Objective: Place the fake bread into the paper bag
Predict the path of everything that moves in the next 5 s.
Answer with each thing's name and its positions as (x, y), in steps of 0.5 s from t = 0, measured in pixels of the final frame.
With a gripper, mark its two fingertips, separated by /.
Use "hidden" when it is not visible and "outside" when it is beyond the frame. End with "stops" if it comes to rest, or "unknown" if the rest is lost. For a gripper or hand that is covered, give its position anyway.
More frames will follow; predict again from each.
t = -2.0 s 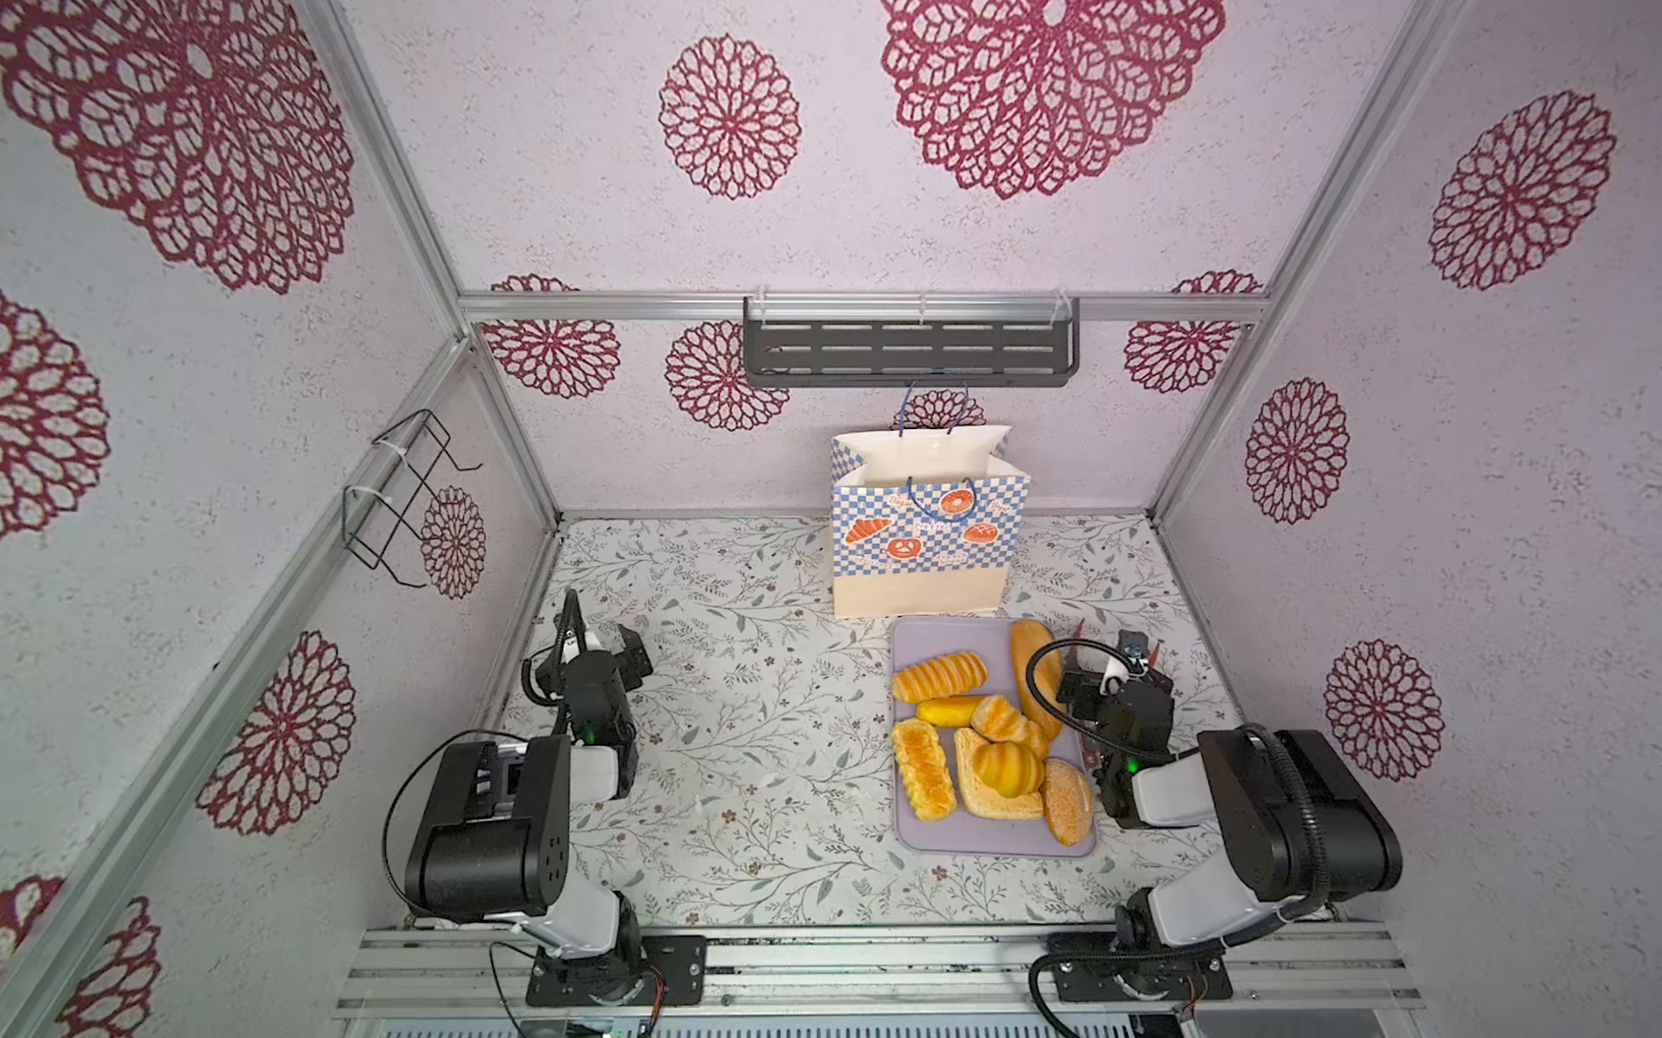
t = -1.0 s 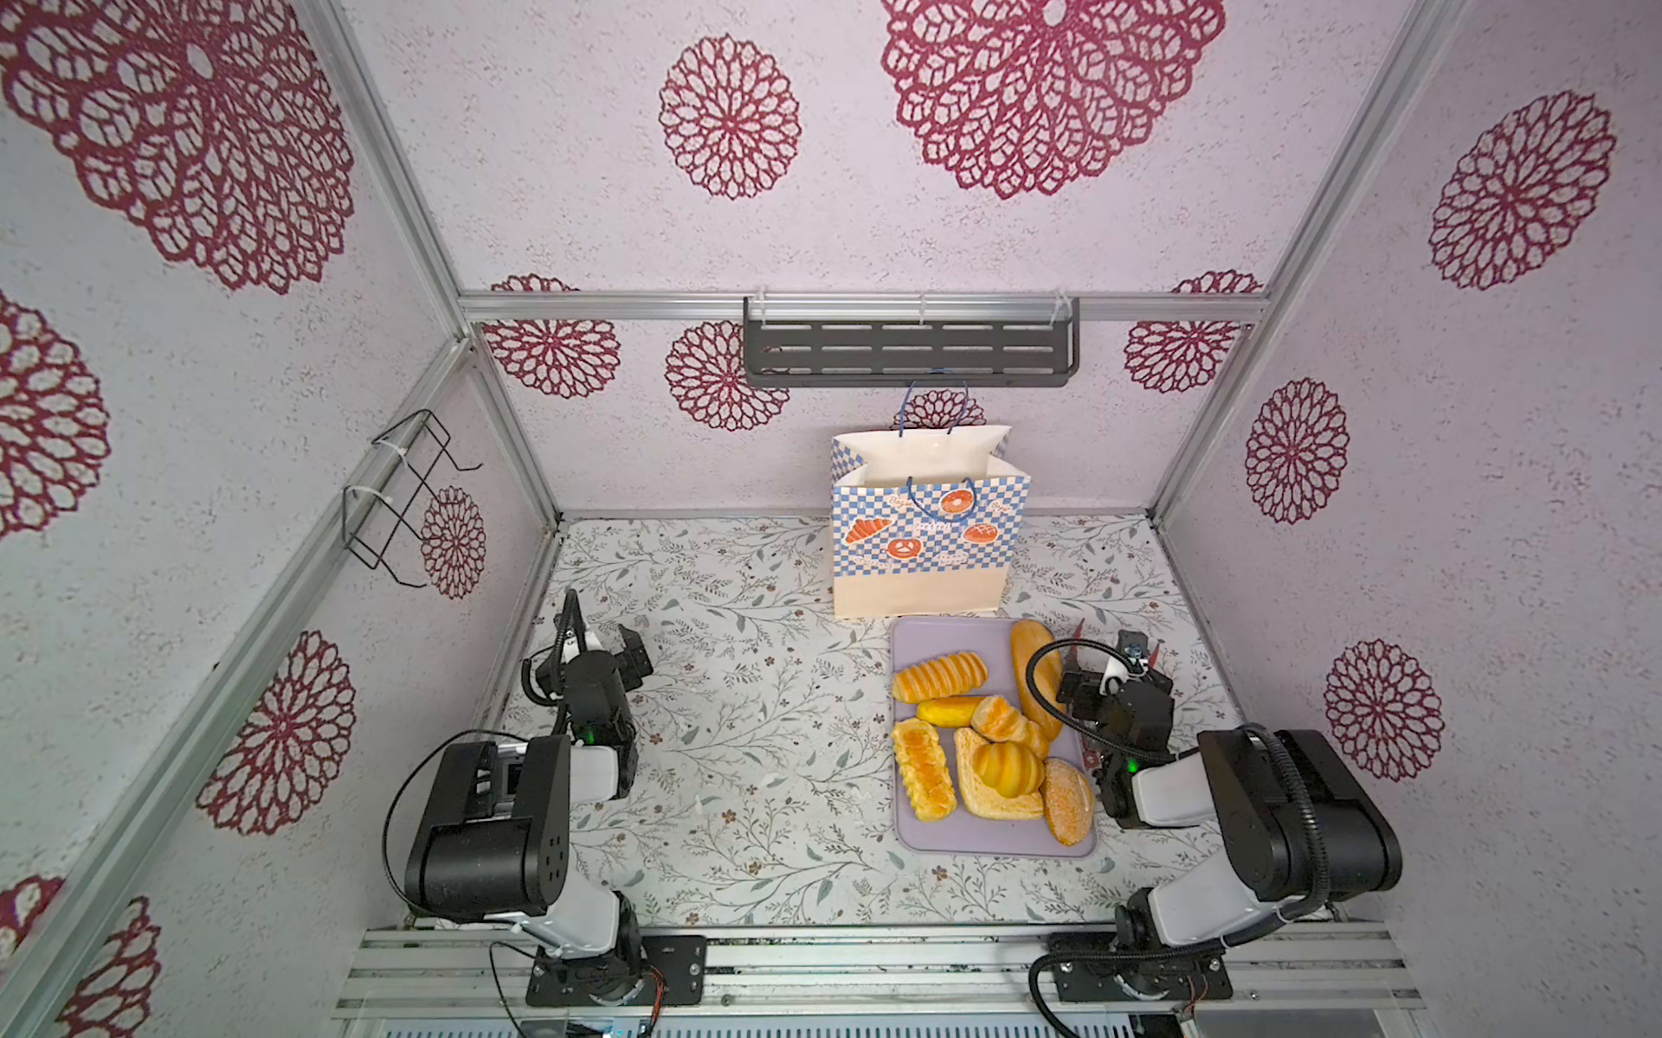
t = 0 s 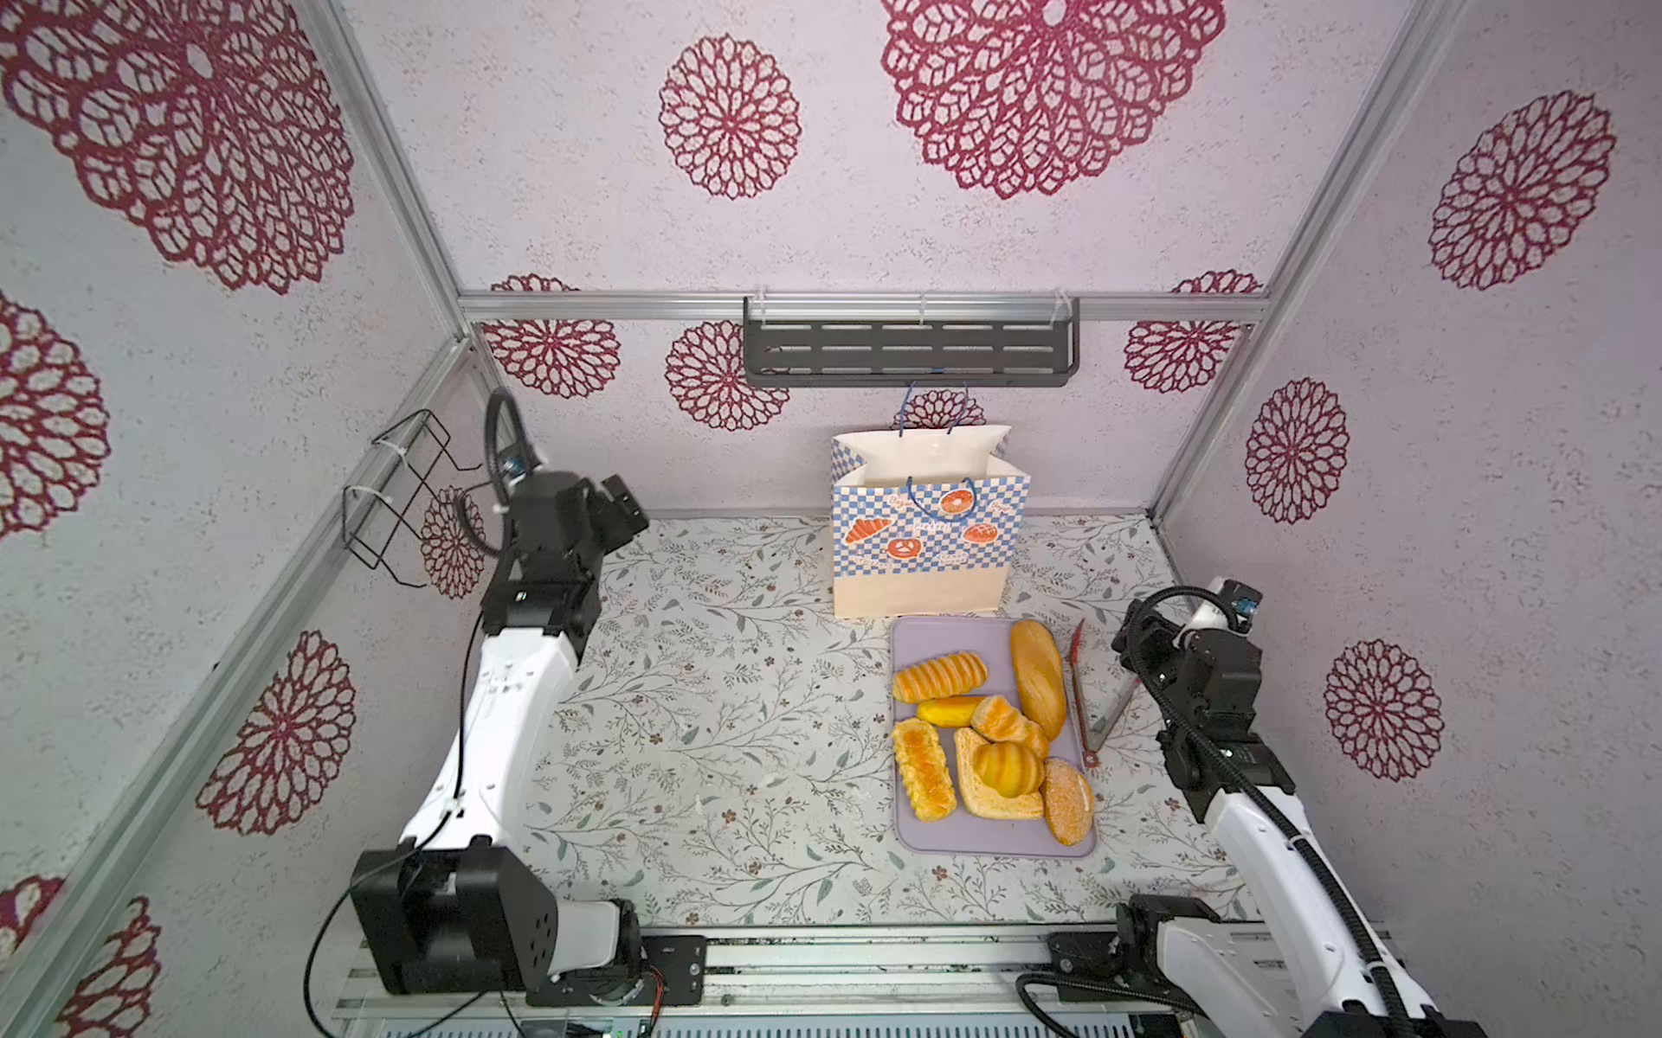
checkered paper bag: (927, 522) (927, 522) (927, 522) (927, 522) (923, 526) (836, 545) (767, 598) (775, 618) (789, 623) stops
robot's left gripper: (562, 520)/(626, 485) (798, 457)/(857, 452) (811, 461)/(873, 459) (821, 472)/(871, 471) (840, 480)/(843, 480) (769, 508)/(771, 507) (685, 598)/(687, 597) (721, 623)/(747, 597) (742, 617)/(787, 582) (727, 612)/(797, 595) (854, 619)/(924, 621)
robot's right gripper: (1132, 603)/(1178, 627) (1032, 605)/(1069, 616) (995, 620)/(1032, 629) (996, 620)/(1031, 630) (998, 619)/(1033, 629) (1001, 618)/(1035, 628) (964, 613)/(995, 621) (898, 624)/(927, 628) (933, 605)/(970, 612) (1096, 646)/(1138, 672) (1093, 702)/(1130, 730)

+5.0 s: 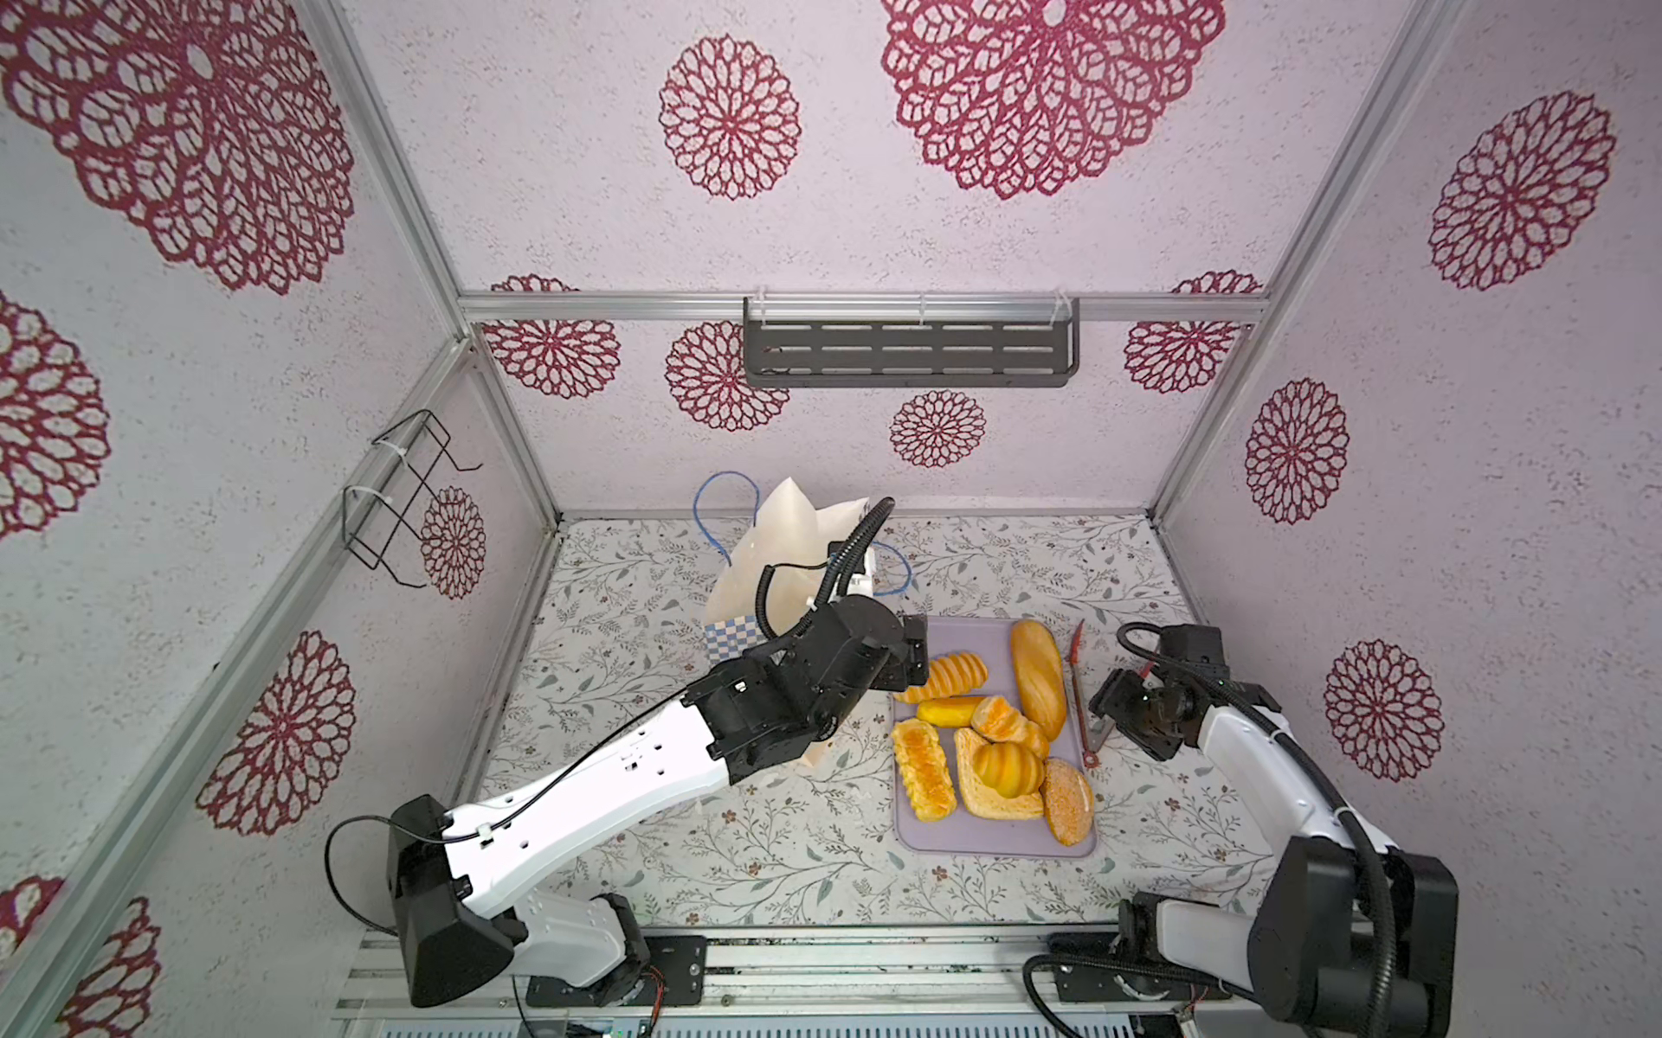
robot's left gripper: (854, 619)/(924, 621) (865, 626)/(934, 629) (859, 631)/(928, 631) (849, 633)/(917, 632) (843, 636)/(911, 635) (839, 638)/(906, 636) (838, 636)/(905, 633) (831, 640)/(900, 636) (820, 636)/(890, 631) (793, 633)/(868, 628) (729, 639)/(804, 629)
robot's right gripper: (1093, 702)/(1130, 730) (1082, 709)/(1121, 736) (1078, 710)/(1117, 734) (1079, 712)/(1117, 733) (1104, 708)/(1146, 732) (1102, 693)/(1145, 715) (1098, 695)/(1142, 717) (1097, 688)/(1141, 706) (1089, 692)/(1137, 711) (1106, 672)/(1161, 694) (1093, 708)/(1146, 727)

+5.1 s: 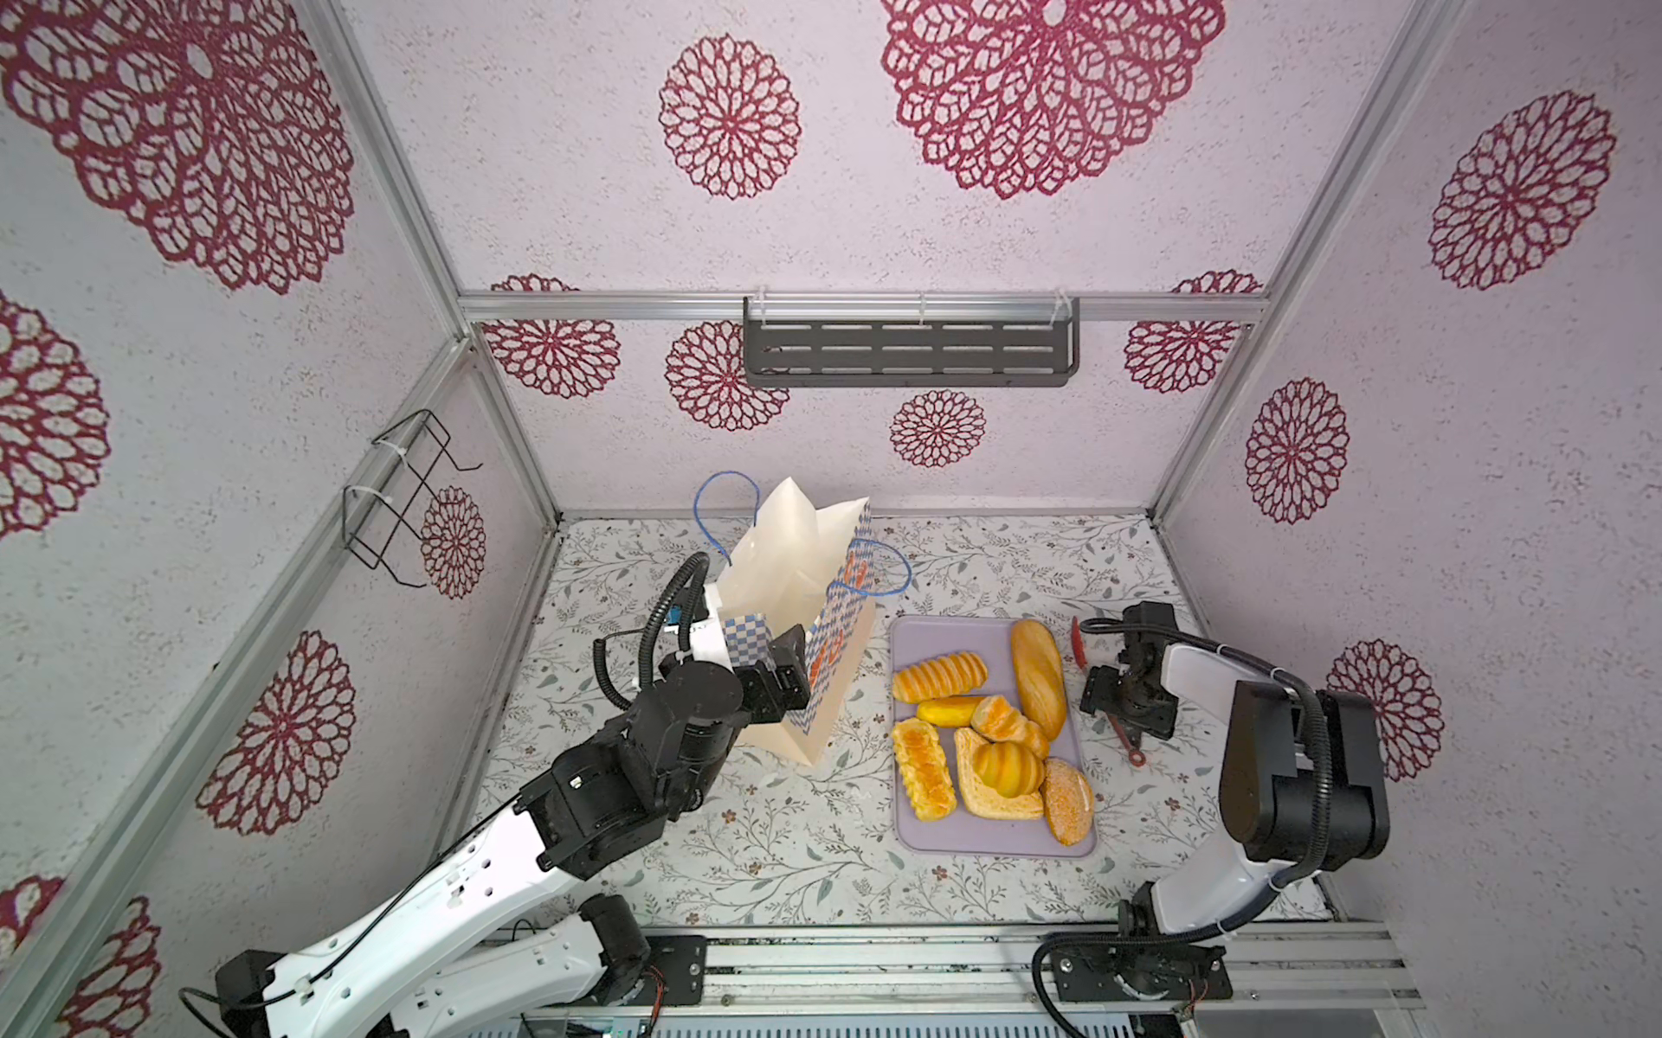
red tongs: (1111, 690) (1106, 682) (1114, 677) (1095, 632) (1075, 586) (1022, 529) (1005, 508) (998, 508) (992, 514) (983, 523) (988, 542)
robot's left gripper: (725, 641)/(800, 630) (724, 643)/(798, 631) (728, 644)/(802, 633) (774, 602)/(851, 595) (869, 550)/(940, 548) (954, 537)/(1014, 534) (1000, 522)/(1034, 521) (1012, 522)/(1021, 522) (1000, 520)/(1008, 517) (995, 528)/(1002, 524) (954, 529)/(999, 511)
robot's right gripper: (1090, 708)/(1141, 725) (1080, 687)/(1127, 702) (1104, 687)/(1128, 697) (1120, 659)/(1137, 668) (1059, 604)/(1071, 612) (1008, 559)/(1010, 565) (995, 547)/(992, 552) (987, 556)/(983, 565) (955, 570)/(957, 571) (953, 563)/(959, 565) (961, 582)/(967, 584)

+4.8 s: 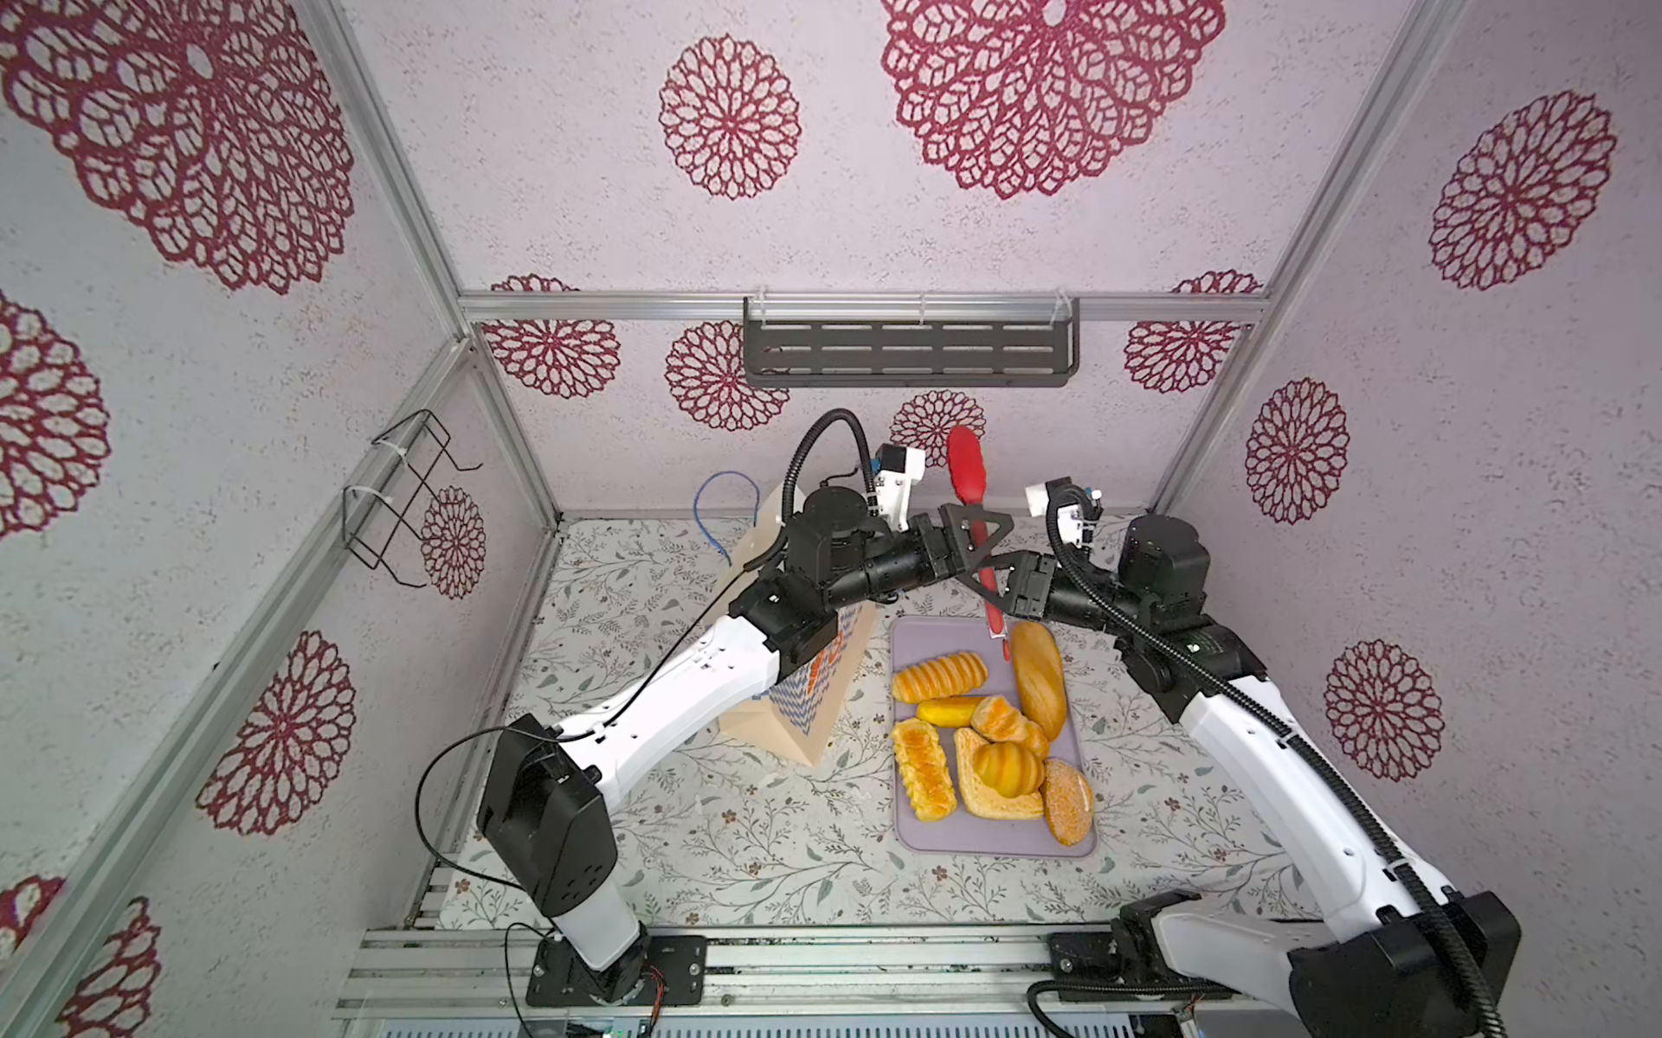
red tongs: (976, 529) (1006, 561) (1056, 631) (1062, 660) (1064, 653) (1069, 660) (1069, 670) (1062, 675) (1055, 676) (1049, 675) (1054, 660)
robot's left gripper: (981, 536)/(1011, 521) (880, 514)/(940, 502) (634, 563)/(718, 538) (624, 627)/(699, 599) (645, 625)/(717, 601) (671, 609)/(742, 593) (676, 595)/(747, 581) stops
robot's right gripper: (954, 568)/(959, 571) (986, 601)/(997, 603) (1032, 659)/(1055, 664) (1046, 690)/(1083, 696) (1046, 679)/(1089, 686) (1071, 692)/(1115, 703) (1058, 700)/(1101, 711) (1044, 704)/(1085, 714) (1037, 708)/(1075, 717) (1039, 703)/(1070, 710) (1049, 693)/(1073, 698)

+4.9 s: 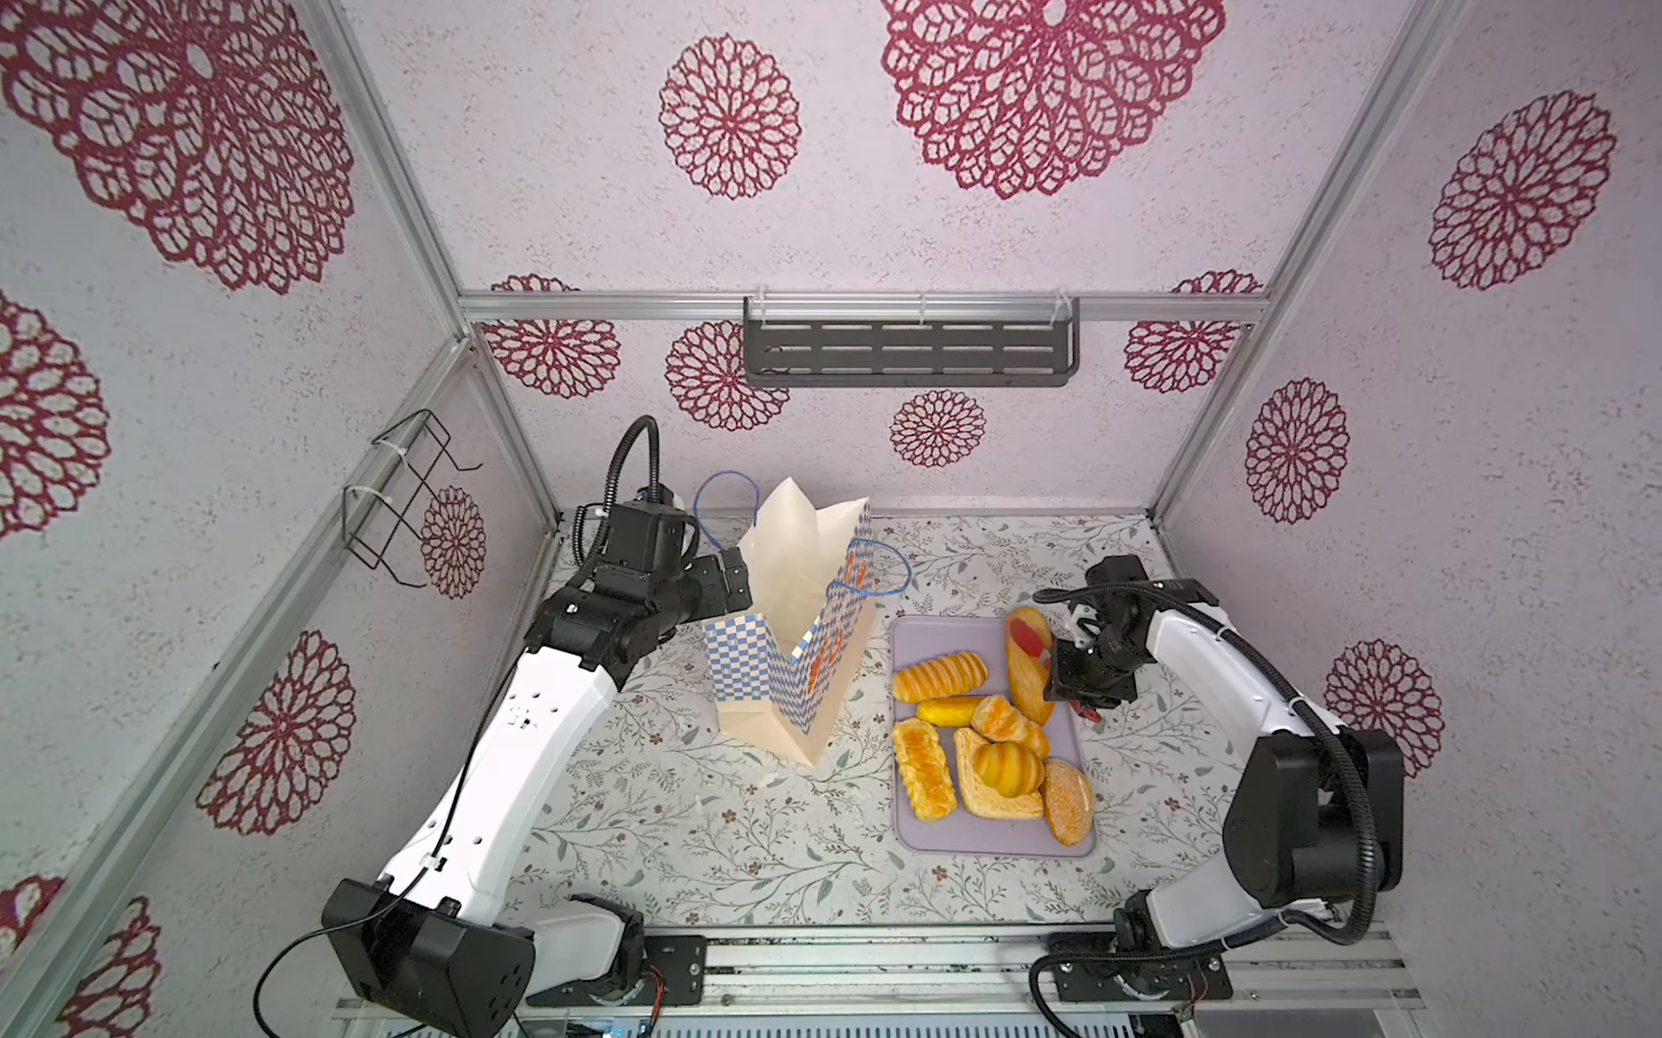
red tongs: (1052, 664) (1062, 644) (987, 578) (913, 512) (850, 504) (830, 538) (836, 561) (872, 575) (942, 594) (1013, 626) (1046, 719)
long baguette loaf: (1031, 664) (1039, 636) (953, 558) (868, 480) (802, 469) (783, 508) (792, 535) (798, 558) (794, 604) (789, 646) (789, 646)
robot's left gripper: (674, 587)/(745, 571) (675, 588)/(745, 572) (686, 591)/(742, 578) (699, 593)/(736, 583) (706, 591)/(729, 584) (713, 587)/(723, 585) (714, 585)/(719, 583) (714, 584)/(719, 583) (713, 584)/(721, 582) (694, 587)/(741, 572) (687, 584)/(743, 568)
robot's right gripper: (1047, 696)/(1071, 701) (1058, 675)/(1081, 680) (1049, 586)/(1069, 591) (938, 520)/(953, 524) (825, 545)/(840, 546) (832, 583)/(849, 583) (831, 604)/(854, 603) (830, 609)/(859, 607) (844, 598)/(874, 595) (988, 667)/(1021, 669) (1037, 771)/(1075, 776)

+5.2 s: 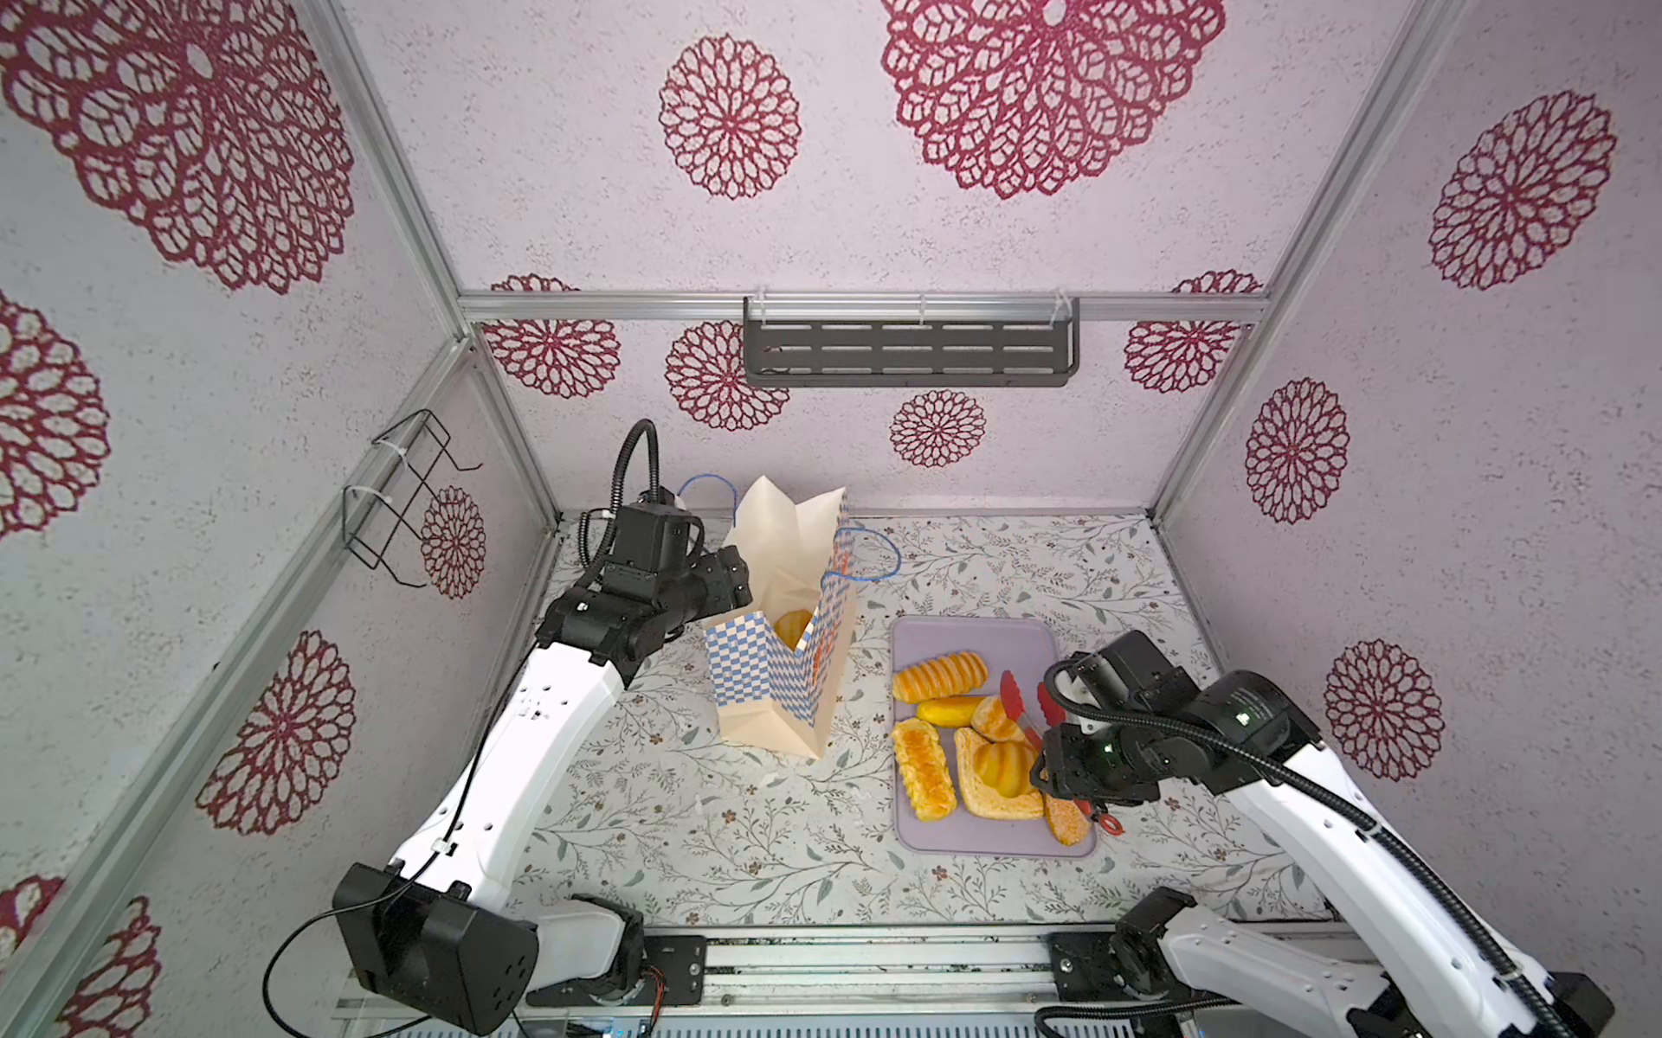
red tongs: (1054, 745) (1042, 751) (1057, 794) (1054, 798) (1050, 790) (1045, 773) (1042, 753) (1032, 683) (950, 542) (863, 542) (847, 553)
round ridged yellow bun: (1010, 768) (1010, 768) (1010, 768) (1009, 765) (1003, 763) (991, 747) (983, 720) (964, 633) (882, 483) (793, 493) (782, 509)
robot's right gripper: (1033, 779)/(1071, 783) (1028, 782)/(1069, 784) (1048, 838)/(1090, 839) (1041, 842)/(1086, 842) (1048, 833)/(1081, 830) (1050, 810)/(1073, 808) (1046, 792)/(1068, 790) (1037, 726)/(1059, 725) (948, 575)/(967, 575) (856, 577)/(872, 578) (841, 590)/(868, 589)

